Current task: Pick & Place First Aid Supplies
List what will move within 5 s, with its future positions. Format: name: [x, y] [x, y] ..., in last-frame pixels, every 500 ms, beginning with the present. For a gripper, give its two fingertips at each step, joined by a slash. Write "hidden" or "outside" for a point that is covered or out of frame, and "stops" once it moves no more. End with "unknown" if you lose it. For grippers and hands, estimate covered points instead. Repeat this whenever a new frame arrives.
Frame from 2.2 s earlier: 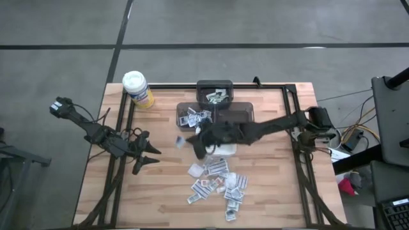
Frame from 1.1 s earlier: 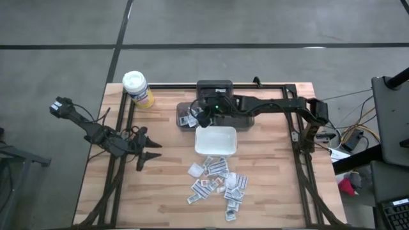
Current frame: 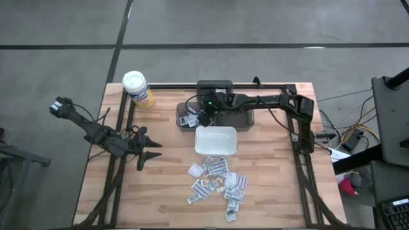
robot's left gripper: [161, 146]/[161, 153] [161, 143]/[161, 150] [160, 141]/[160, 148] [156, 146]/[154, 154] [155, 154]/[152, 162] stops
robot's right gripper: [205, 110]/[205, 110] [204, 112]/[205, 111] [203, 110]/[206, 107] [201, 113]/[203, 110] [206, 147]/[207, 143] [214, 182]/[215, 179] [223, 202]/[225, 200] [234, 202]/[235, 198] stops

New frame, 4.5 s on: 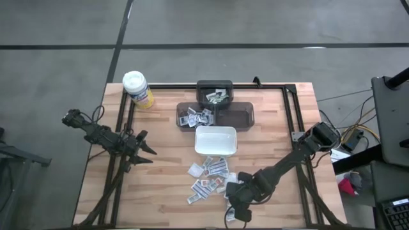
small printed sachet: [230, 215] [230, 215] [230, 215] [230, 215] [230, 215] [230, 215] [230, 216] [228, 219] [226, 223] stops
robot's right gripper: [236, 203]/[236, 199] [235, 203]/[236, 198] [235, 201]/[236, 196] [236, 200]/[237, 195] [236, 199]/[237, 194] [237, 198]/[238, 193] [235, 200]/[236, 196] [234, 204]/[236, 199] [229, 208]/[230, 205] [231, 203]/[231, 202] [235, 194]/[235, 194]

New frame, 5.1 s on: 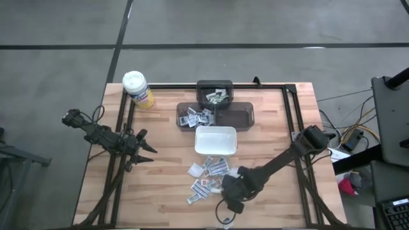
small printed sachet: hidden [213, 188] [190, 178] [176, 142] [187, 111] [189, 111] [190, 111] [192, 111] hidden hidden hidden
robot's left gripper: [157, 154]/[154, 161] [157, 154]/[154, 161] [157, 154]/[154, 161] [157, 154]/[154, 161] [157, 151]/[155, 158] [157, 150]/[155, 158] [158, 146]/[157, 154] stops
robot's right gripper: [235, 192]/[235, 192] [223, 192]/[223, 192] [191, 185]/[191, 185] [176, 145]/[176, 145] [185, 115]/[185, 115] [201, 106]/[201, 106] [207, 111]/[207, 111] [202, 113]/[202, 113] [199, 117]/[199, 117] [194, 116]/[195, 114] [198, 121]/[199, 117]

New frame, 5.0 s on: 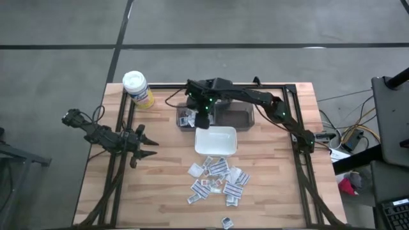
robot's right gripper: [198, 121]/[199, 117] [201, 148]/[202, 145] [211, 188]/[211, 185] [226, 214]/[226, 211] [231, 229]/[229, 225] [231, 225]/[230, 219] [227, 224]/[225, 218] [225, 219]/[223, 215] [223, 213]/[223, 212] [222, 210]/[222, 210] [222, 204]/[222, 204]

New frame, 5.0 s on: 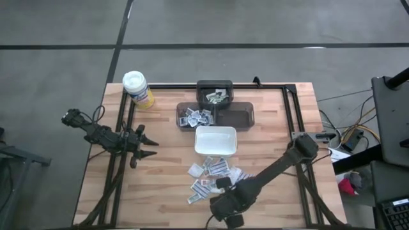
small printed sachet: hidden hidden [203, 178] [182, 132] [185, 107] hidden [203, 108] hidden hidden hidden hidden
robot's left gripper: [158, 146]/[157, 153] [158, 146]/[157, 153] [158, 146]/[157, 153] [158, 146]/[157, 153] [158, 144]/[157, 152] [158, 142]/[158, 149] [158, 140]/[158, 147] [158, 136]/[158, 144] stops
robot's right gripper: [222, 204]/[222, 204] [218, 198]/[218, 198] [205, 175]/[205, 175] [185, 130]/[185, 130] [188, 99]/[188, 99] [201, 93]/[201, 93] [207, 98]/[207, 98] [202, 108]/[202, 108] [201, 115]/[201, 115] stops

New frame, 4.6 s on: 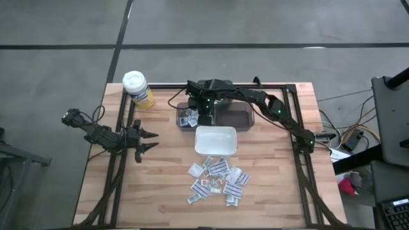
robot's left gripper: [158, 136]/[158, 144] [158, 137]/[158, 144] [158, 140]/[158, 148] [158, 147]/[157, 154] [158, 150]/[156, 158] stops
robot's right gripper: [201, 114]/[201, 114] [202, 116]/[202, 113] [203, 116]/[203, 113] [200, 133]/[201, 131] [207, 165]/[207, 162] [214, 186]/[214, 183] [220, 202]/[221, 200] [229, 216]/[229, 213] [234, 213]/[234, 208] [235, 210]/[236, 205] [232, 207]/[233, 203]

